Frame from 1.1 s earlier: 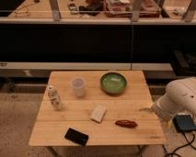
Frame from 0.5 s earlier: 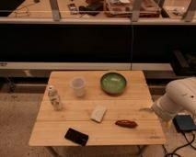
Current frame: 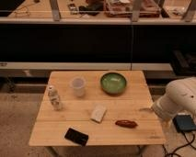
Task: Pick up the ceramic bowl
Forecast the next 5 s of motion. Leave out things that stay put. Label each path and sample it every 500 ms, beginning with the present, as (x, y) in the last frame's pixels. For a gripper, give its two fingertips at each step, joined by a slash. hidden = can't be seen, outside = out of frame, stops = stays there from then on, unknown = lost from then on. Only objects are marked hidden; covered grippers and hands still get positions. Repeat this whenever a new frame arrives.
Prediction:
robot's right gripper: (162, 130)/(140, 112) (162, 130)/(140, 112) (162, 130)/(140, 112) (162, 130)/(140, 112) (160, 123)/(138, 106) (148, 92)/(131, 78) (147, 87)/(132, 74) (142, 85)/(127, 72) (134, 85)/(119, 74) (132, 88)/(119, 77) (128, 90)/(118, 83)

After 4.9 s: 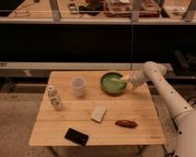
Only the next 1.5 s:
robot's right gripper: (129, 90)/(118, 82) (126, 91)/(117, 84) (125, 91)/(116, 85) (120, 89)/(118, 88)

